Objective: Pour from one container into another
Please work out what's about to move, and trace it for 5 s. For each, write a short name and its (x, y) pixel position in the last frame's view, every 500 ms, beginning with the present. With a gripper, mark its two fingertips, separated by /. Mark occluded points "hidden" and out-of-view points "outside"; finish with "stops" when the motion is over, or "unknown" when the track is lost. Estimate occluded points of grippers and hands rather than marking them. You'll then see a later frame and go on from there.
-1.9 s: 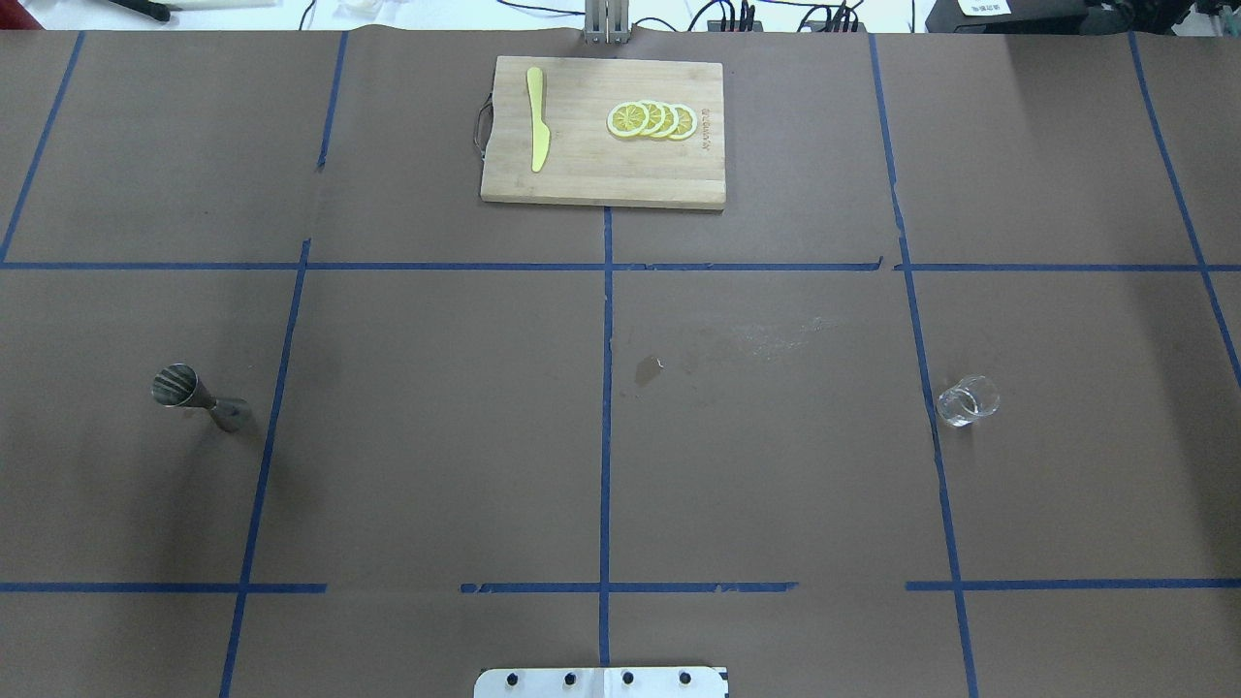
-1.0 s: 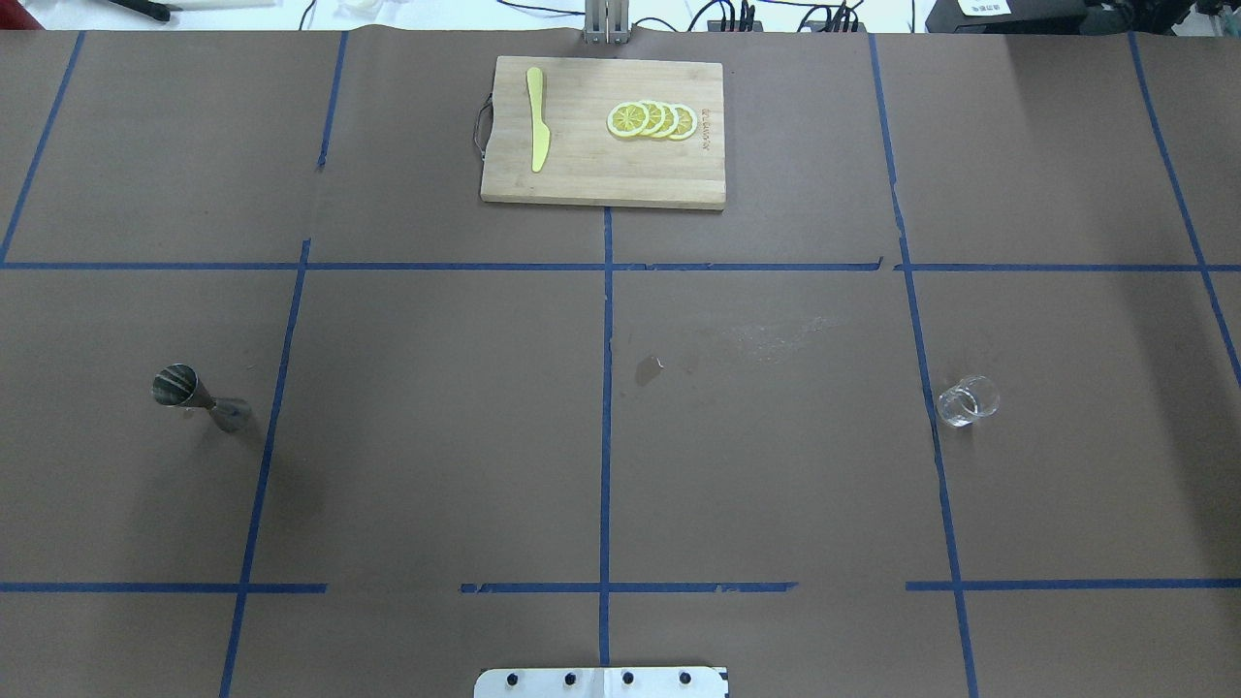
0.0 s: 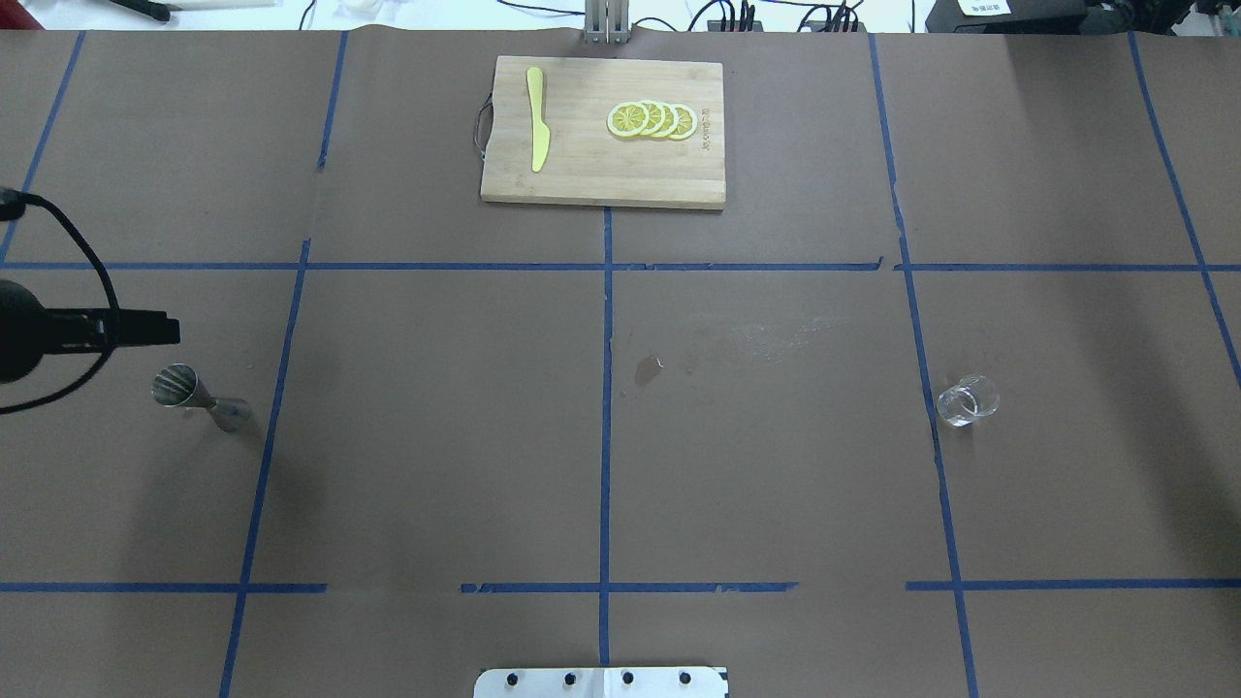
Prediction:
steel jigger: (202, 397) (202, 397) (202, 397) (202, 397) (202, 397) (202, 397) (202, 397) (202, 397) (202, 397) (206, 387) (222, 370)
robot's left gripper: (114, 380)/(203, 373) (144, 451)/(228, 437) (126, 423)/(209, 409) (152, 412)/(231, 399) (162, 405)/(238, 391) (169, 401)/(243, 388) (181, 400)/(249, 388) (182, 399)/(243, 388) (184, 393)/(235, 384) (208, 384)/(226, 380) (241, 353)/(259, 349)
robot's right gripper: outside (1220, 252)/outside (1135, 314)/(1239, 326) (1109, 353)/(1210, 362) (1114, 344)/(1213, 349) (1090, 357)/(1189, 361) (1062, 385)/(1161, 385) (1052, 396)/(1150, 396) (1051, 398)/(1150, 397) (1052, 398)/(1150, 397) (1040, 399)/(1138, 397)

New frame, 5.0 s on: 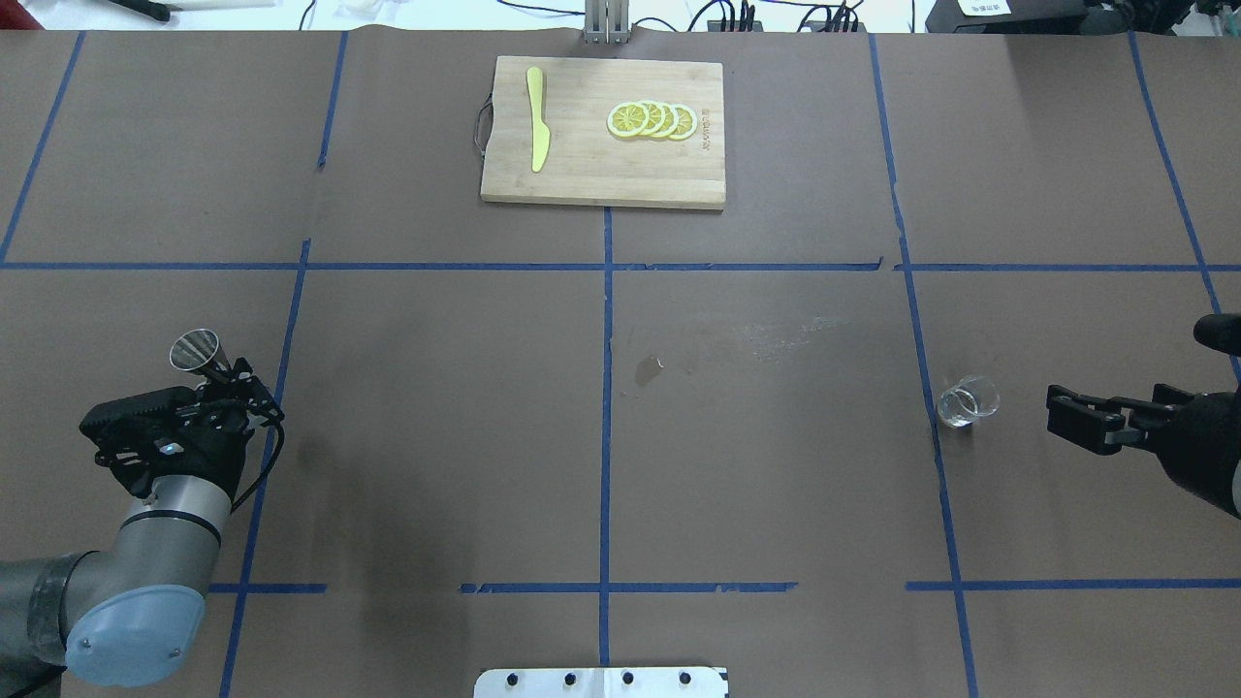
steel jigger: (221, 370) (248, 347) (268, 329) (279, 315) (293, 302) (299, 300) (299, 296) (299, 293) stops
robot's left gripper: (240, 354)/(258, 350) (268, 332)/(285, 329) (278, 319)/(296, 319) (285, 303)/(302, 304) (305, 294)/(323, 295) (309, 294)/(326, 295) (308, 290)/(325, 291) stops
robot's right gripper: (1042, 399)/(1139, 396) (1010, 420)/(1096, 415) (1000, 435)/(1081, 427) (982, 445)/(1055, 435) (942, 451)/(1014, 437) (946, 432)/(1019, 417) (933, 408)/(1006, 396) (930, 392)/(1002, 381) (929, 393)/(1001, 382) (916, 393)/(983, 383) (918, 390)/(974, 382)

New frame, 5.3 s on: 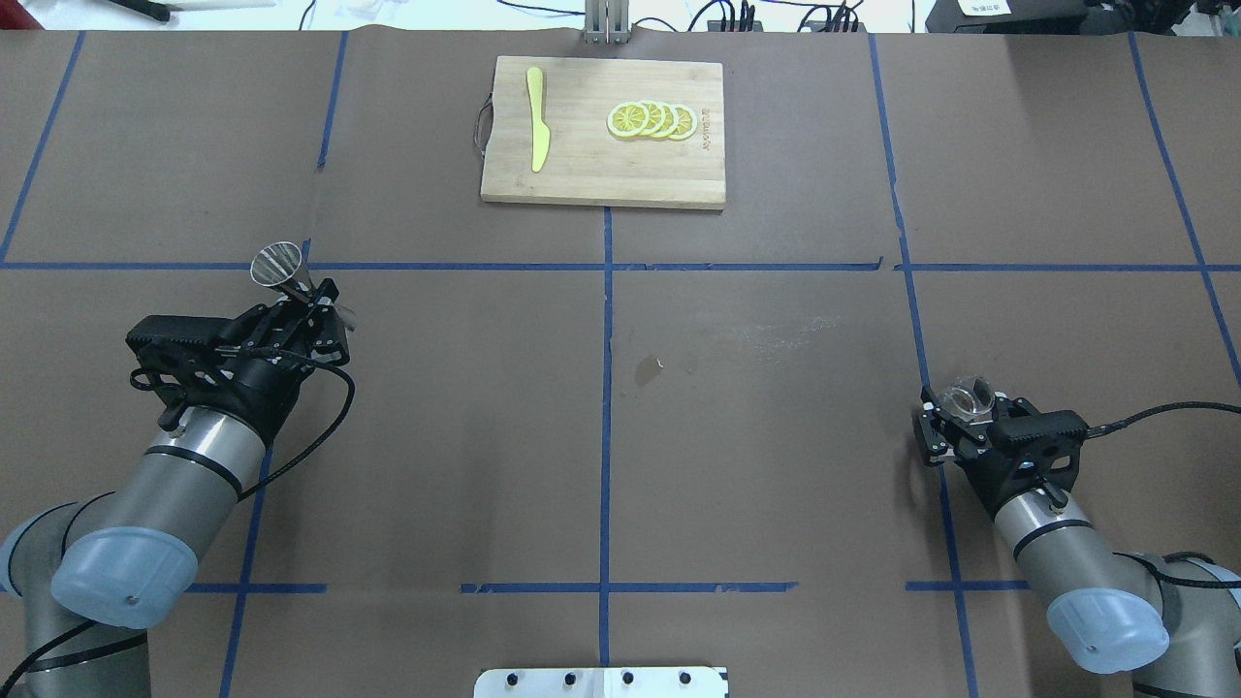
steel jigger: (308, 289) (317, 286) (326, 284) (444, 297) (531, 313) (584, 322) (609, 329) (625, 336) (638, 319) (648, 310) (653, 307)
small clear glass cup: (966, 401) (981, 382) (995, 363) (988, 301) (929, 265) (874, 243) (835, 228) (805, 216) (775, 232) (738, 252) (706, 260)
robot's left gripper: (316, 283)/(333, 284) (323, 281)/(340, 282) (351, 278)/(368, 279) (457, 291)/(474, 293) (538, 309)/(554, 312) (593, 321)/(610, 325) (615, 329)/(631, 333) (628, 342)/(644, 348) (639, 320)/(654, 327) (648, 311)/(662, 319) (651, 311)/(665, 320)
robot's right gripper: (921, 389)/(974, 381) (933, 381)/(970, 374) (965, 348)/(1002, 336) (954, 296)/(991, 279) (890, 269)/(925, 248) (841, 253)/(876, 227) (806, 242)/(840, 211) (780, 238)/(812, 201) (747, 252)/(777, 214) (721, 272)/(749, 234) (701, 278)/(727, 237)

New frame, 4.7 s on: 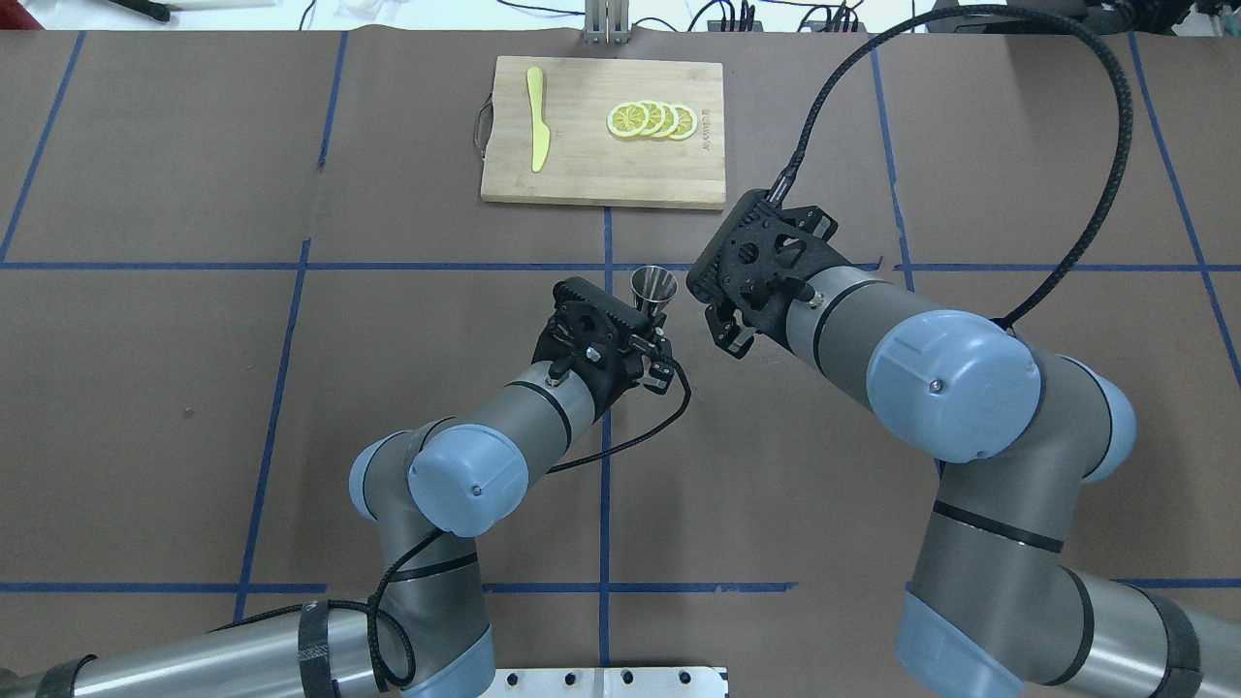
small clear glass cup: (721, 260) (700, 259) (698, 255) (698, 247) (698, 238) (697, 233) (697, 232) (698, 233) (699, 231) (702, 225) (706, 220)
robot's right gripper: (712, 277)/(739, 238) (701, 276)/(726, 235) (705, 268)/(728, 225) (703, 255)/(725, 212) (698, 245)/(717, 201) (694, 241)/(711, 196) (692, 249)/(704, 204) (693, 247)/(701, 202) (691, 243)/(695, 197) (696, 234)/(698, 188) (701, 227)/(701, 181)

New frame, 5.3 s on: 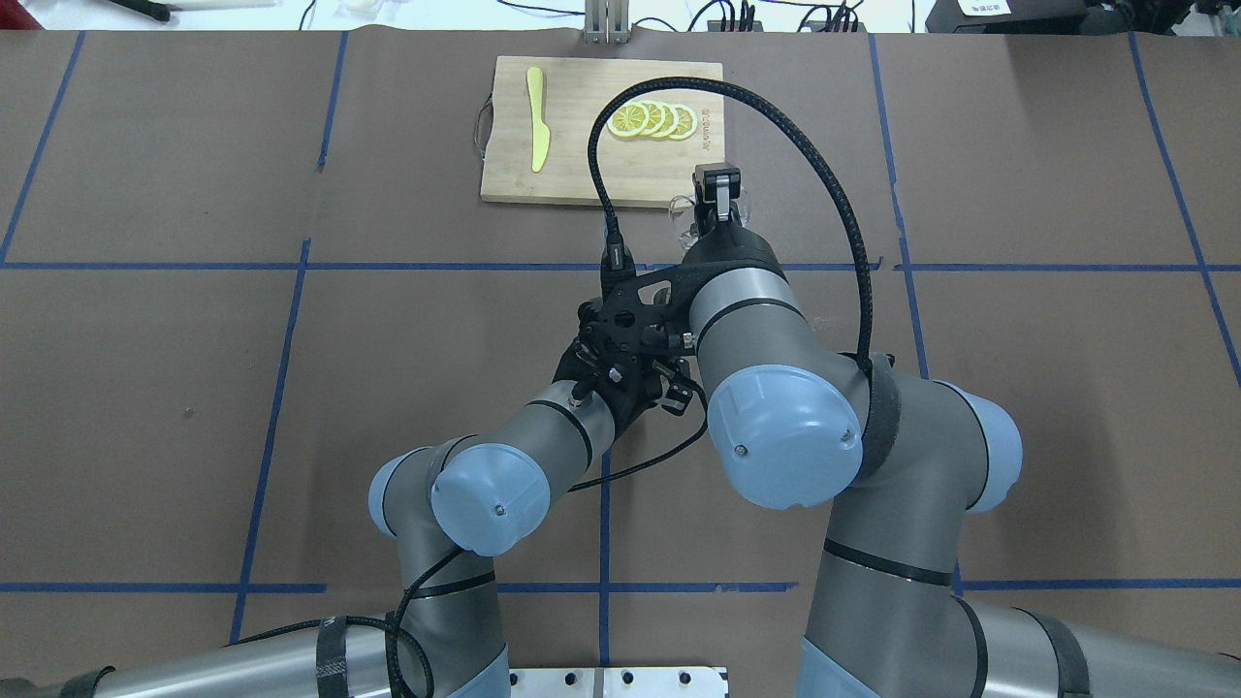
steel jigger: hidden hidden hidden hidden hidden (657, 310) (619, 285) (567, 251) (493, 222) (355, 227) (241, 248)
small clear glass cup: (708, 217) (703, 214) (695, 220) (687, 223) (681, 223) (706, 223) (767, 225) (839, 227) (903, 236) (949, 258) (981, 263)
robot's left gripper: (667, 331)/(681, 341) (668, 336)/(682, 346) (669, 336)/(683, 346) (670, 336)/(684, 345) (669, 331)/(684, 341) (664, 314)/(678, 324) (654, 299)/(669, 308) (609, 269)/(624, 278) (496, 220)/(513, 226) (356, 220)/(373, 222) (223, 240)/(241, 241)
robot's right gripper: (700, 223)/(699, 177) (696, 223)/(694, 178) (686, 230)/(686, 184) (681, 231)/(687, 185) (681, 229)/(694, 183) (685, 229)/(710, 186) (729, 204)/(769, 168) (816, 221)/(862, 196) (861, 231)/(907, 218) (902, 259)/(946, 257) (946, 255)/(989, 257)

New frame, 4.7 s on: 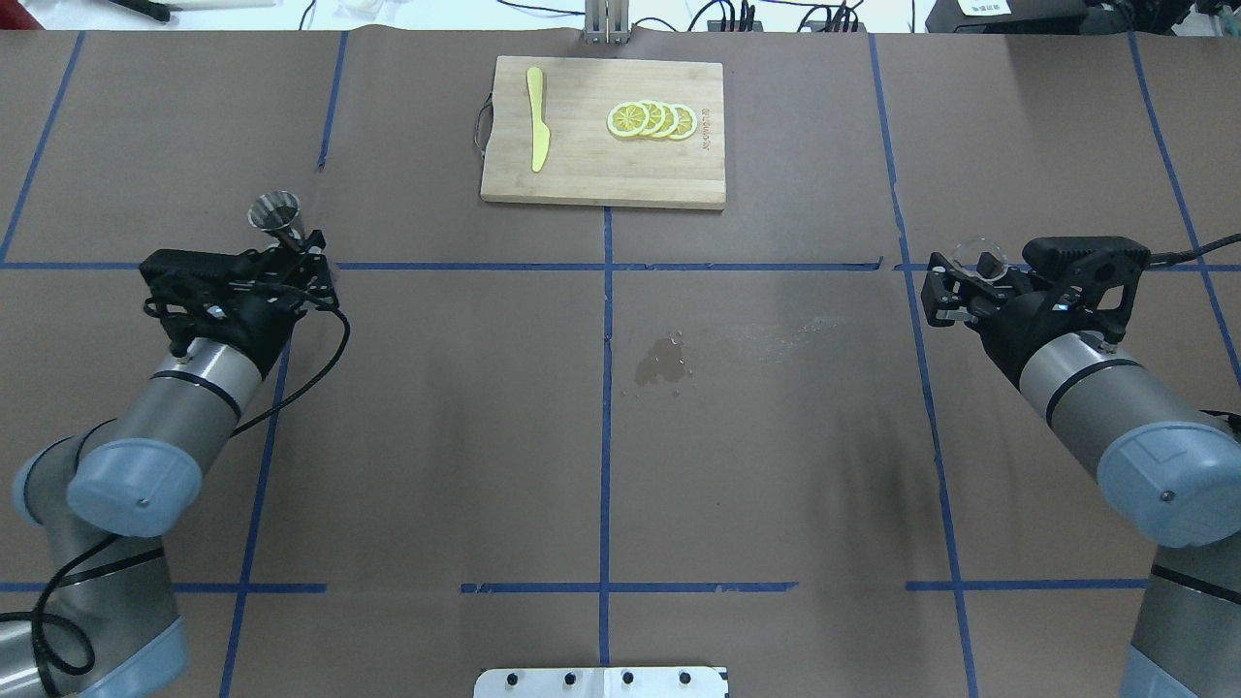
steel jigger: (299, 239) (200, 254) (196, 273) (209, 298) (220, 318) (228, 332) (234, 341) (235, 347) stops
small clear glass cup: (973, 264) (986, 262) (991, 269) (991, 275) (989, 278) (990, 280) (990, 283) (987, 287) (984, 296) (983, 308) (980, 323)
robot's left gripper: (297, 234)/(315, 235) (199, 245)/(216, 244) (196, 261)/(213, 260) (219, 295)/(235, 294) (229, 311)/(245, 310) (237, 325)/(253, 324) (240, 332)/(257, 332) (228, 336)/(270, 334) (221, 339)/(279, 338) (197, 360)/(270, 363) (189, 389)/(261, 395)
robot's right gripper: (931, 259)/(975, 259) (947, 258)/(990, 261) (954, 268)/(996, 270) (951, 270)/(991, 272) (948, 271)/(988, 273) (953, 272)/(993, 274) (954, 276)/(993, 278) (951, 282)/(990, 283) (953, 288)/(993, 290) (949, 300)/(988, 301) (948, 314)/(987, 315)

